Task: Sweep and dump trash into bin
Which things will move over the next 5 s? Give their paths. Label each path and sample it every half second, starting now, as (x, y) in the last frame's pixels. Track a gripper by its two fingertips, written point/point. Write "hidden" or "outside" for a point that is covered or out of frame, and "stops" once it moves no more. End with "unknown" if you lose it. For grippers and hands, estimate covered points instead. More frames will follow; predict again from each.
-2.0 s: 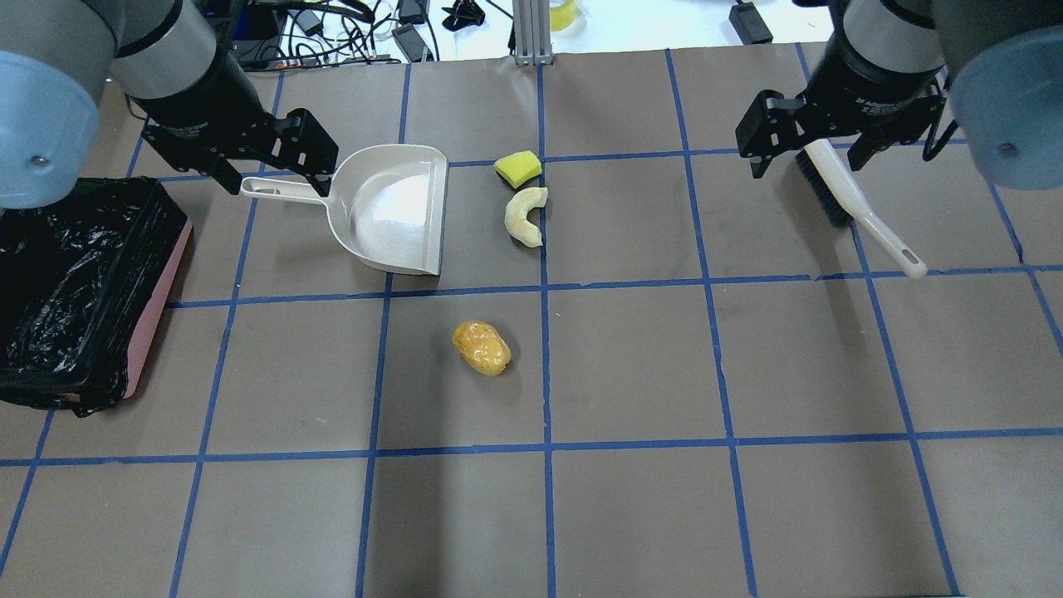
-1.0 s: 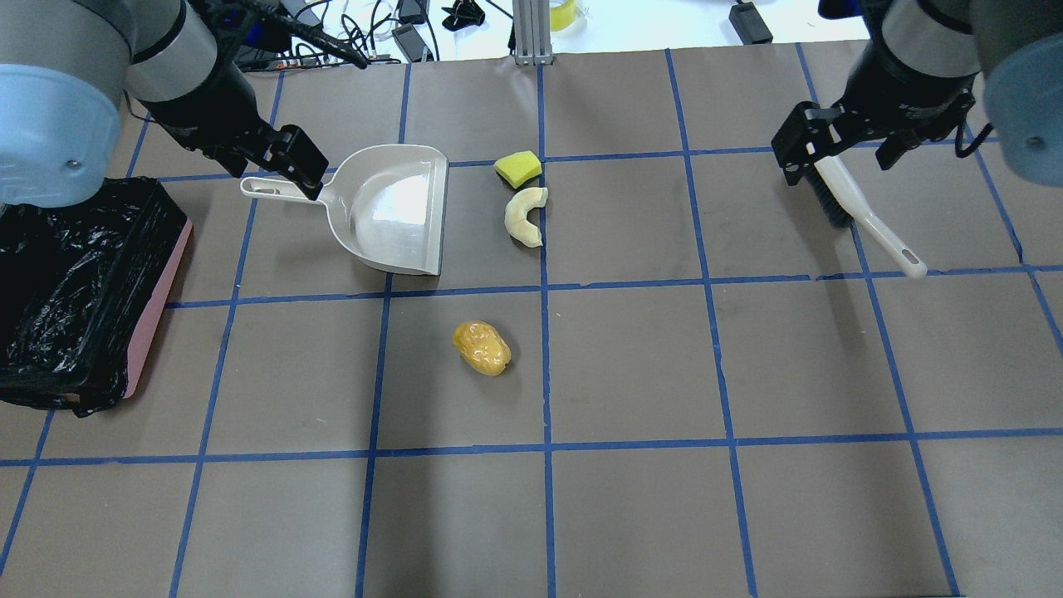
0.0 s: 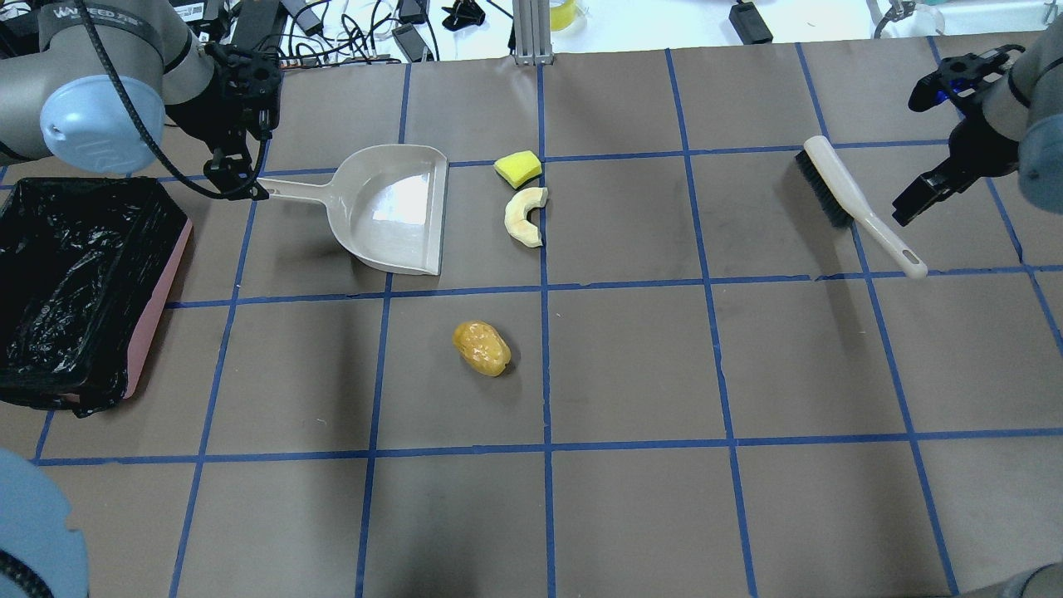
white brush with black bristles: (850, 199) (850, 199) (850, 199) (850, 201) (845, 204) (776, 189) (699, 185) (637, 190) (592, 199) (548, 207) (478, 215)
robot's left gripper: (267, 145)/(265, 199) (287, 165)/(278, 214) (295, 168)/(287, 214) (305, 176)/(299, 220) (313, 184)/(307, 228) (322, 194)/(316, 237) (326, 198)/(321, 238) (327, 214)/(325, 230) (327, 220)/(326, 224) stops
robot's right gripper: (899, 219)/(953, 189) (879, 233)/(927, 204) (869, 249)/(917, 225) (876, 252)/(901, 240) (884, 253)/(899, 247) (807, 235)/(824, 230) (702, 238)/(719, 236) (625, 234)/(642, 233) (573, 243)/(590, 242) (539, 255)/(555, 255) (467, 264)/(483, 266)

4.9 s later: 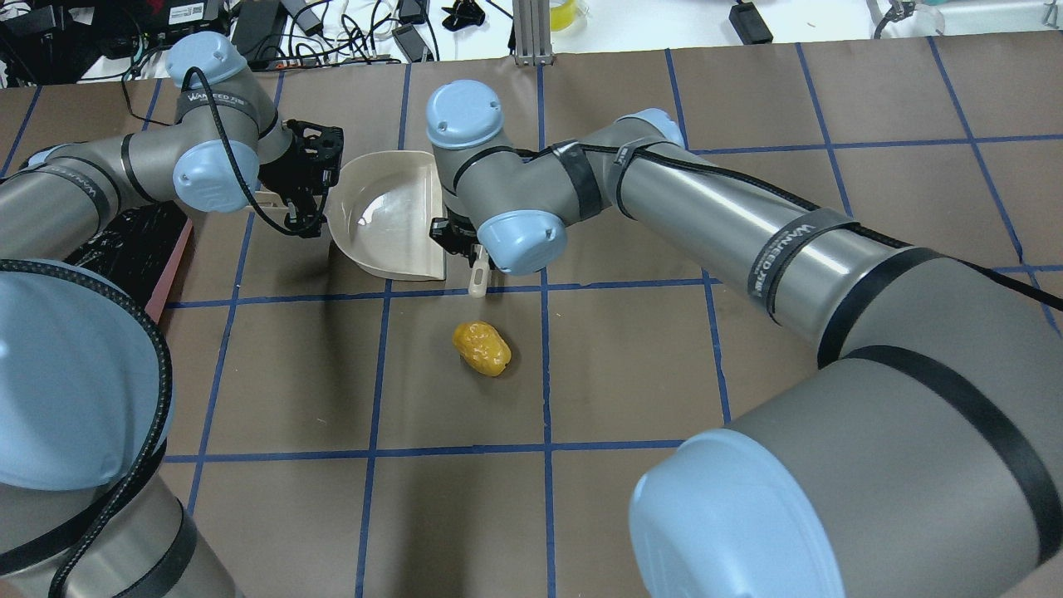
white dustpan: (375, 213) (375, 213) (375, 213) (375, 213) (375, 213) (375, 215) (374, 227) (374, 239) (376, 276) (373, 301) (369, 309)
white brush with black bristles: (485, 214) (433, 223) (402, 230) (453, 244) (504, 259) (547, 275) (555, 294) (564, 313) (549, 353) (531, 373) (500, 366)
yellow sponge piece: hidden hidden hidden hidden hidden (395, 190) (396, 202) (397, 214) (399, 249) (396, 273) (392, 281)
pale curved peel piece: hidden hidden hidden hidden hidden (417, 250) (416, 264) (415, 278) (416, 317) (413, 343) (401, 353)
robot's left gripper: (329, 223)/(328, 227) (328, 222)/(328, 226) (328, 222)/(328, 226) (328, 221)/(328, 226) (328, 221)/(328, 225) (328, 221)/(328, 226) (328, 222)/(328, 226) (327, 241)/(326, 246) (327, 282)/(325, 286) (324, 309)/(322, 314) (317, 314)/(315, 319)
robot's right gripper: (476, 262)/(493, 264) (412, 274)/(428, 277) (376, 276)/(392, 281) (423, 249)/(441, 252) (500, 263)/(520, 263) (544, 327)/(563, 324) (558, 353)/(577, 351) (557, 352)/(577, 349) (550, 384)/(570, 383) (526, 426)/(545, 425) (490, 422)/(509, 424)

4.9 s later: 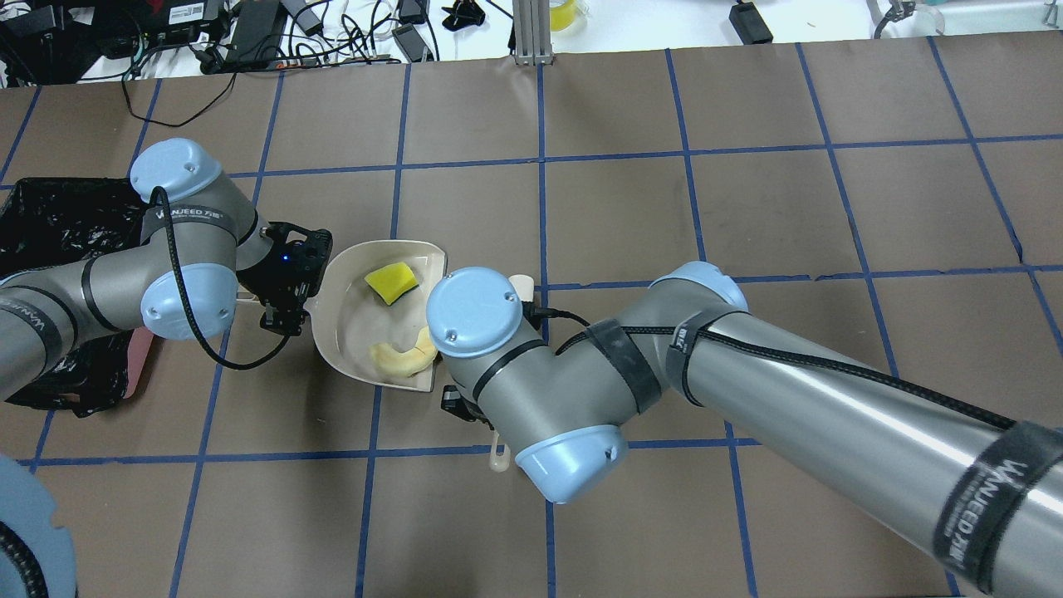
white dustpan: (369, 309) (367, 309) (360, 306) (352, 302) (342, 297) (311, 254) (164, 212) (18, 221) hidden hidden hidden
white brush with black bristles: (508, 369) (445, 347) (442, 335) (449, 325) (462, 311) (600, 223) (743, 182) (838, 178) (842, 186) (841, 191) (839, 195)
yellow sponge piece: (392, 281) hidden hidden hidden (352, 259) (321, 219) (164, 183) hidden hidden hidden (12, 313)
pale curved peel piece: (405, 354) (370, 349) (360, 339) (354, 327) (347, 314) (318, 282) (173, 241) (12, 254) hidden hidden (69, 311)
orange-brown potato: hidden hidden hidden hidden hidden (347, 234) (199, 185) (26, 193) hidden hidden (61, 237)
robot's left gripper: (317, 314)/(316, 319) (316, 314)/(315, 319) (315, 313)/(313, 318) (304, 310)/(303, 315) (300, 299)/(299, 304) (273, 275)/(272, 279) (135, 245)/(135, 250) outside outside outside outside
robot's right gripper: (497, 424)/(516, 425) (430, 400)/(448, 403) (393, 385)/(411, 389) (385, 382)/(403, 387) (454, 363)/(473, 365) (592, 279)/(613, 278) (751, 231)/(772, 230) (852, 231)/(871, 229) (856, 239)/(875, 238) (853, 242)/(871, 241) (852, 248)/(870, 246)

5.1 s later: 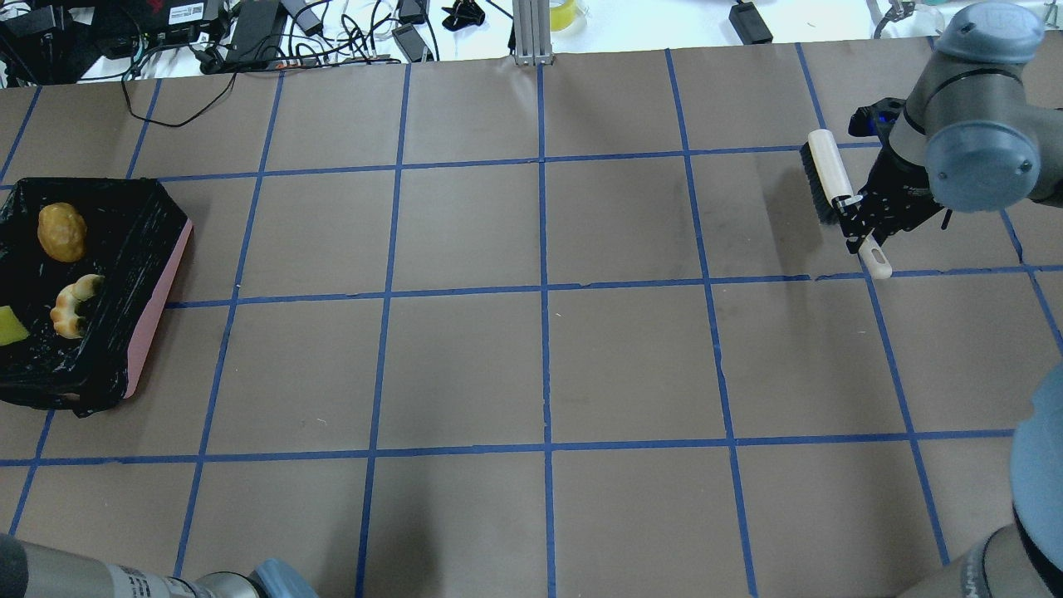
white dustpan: hidden hidden (40, 230) (158, 218) (276, 206) (349, 203) (367, 212) (372, 219) stops
robot's left gripper: outside outside outside (141, 184)/(139, 189) (259, 192)/(258, 196) (307, 204)/(306, 208) (319, 208)/(317, 219) (323, 199)/(317, 225) (321, 172)/(319, 200) (299, 160)/(317, 191) (255, 160)/(302, 181)
robot's right gripper: (851, 249)/(870, 247) (849, 254)/(867, 253) (849, 256)/(867, 255) (839, 254)/(878, 252) (850, 222)/(908, 217) (882, 136)/(965, 127) (804, 128)/(893, 119) (750, 157)/(836, 151) (752, 198)/(839, 189) (760, 200)/(849, 189) (760, 200)/(850, 190)

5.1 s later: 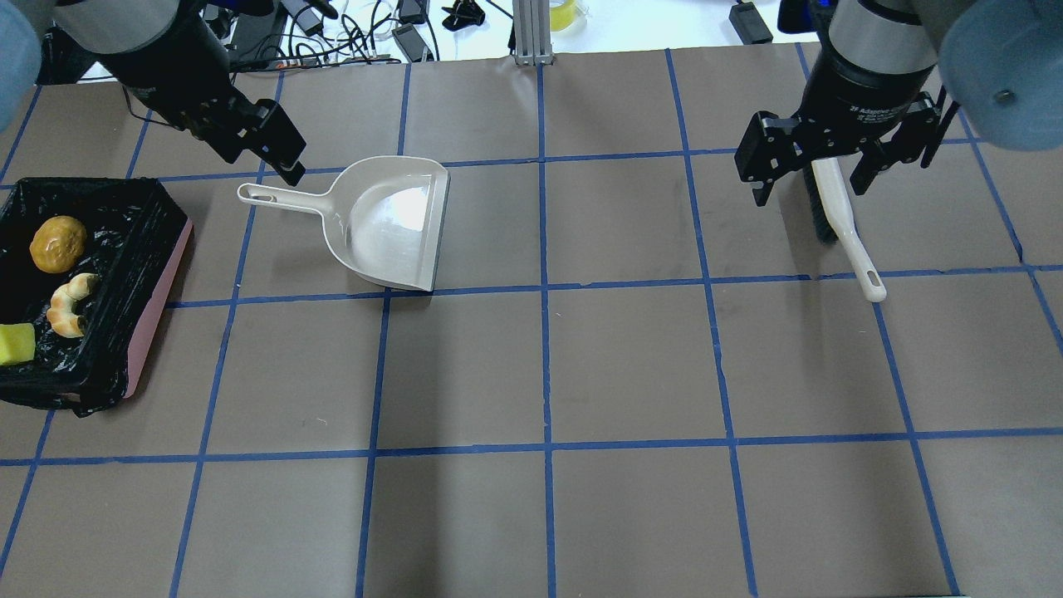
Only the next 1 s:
robot's left gripper: (245, 161)/(297, 179) (200, 169)/(276, 176) (210, 179)/(288, 179)

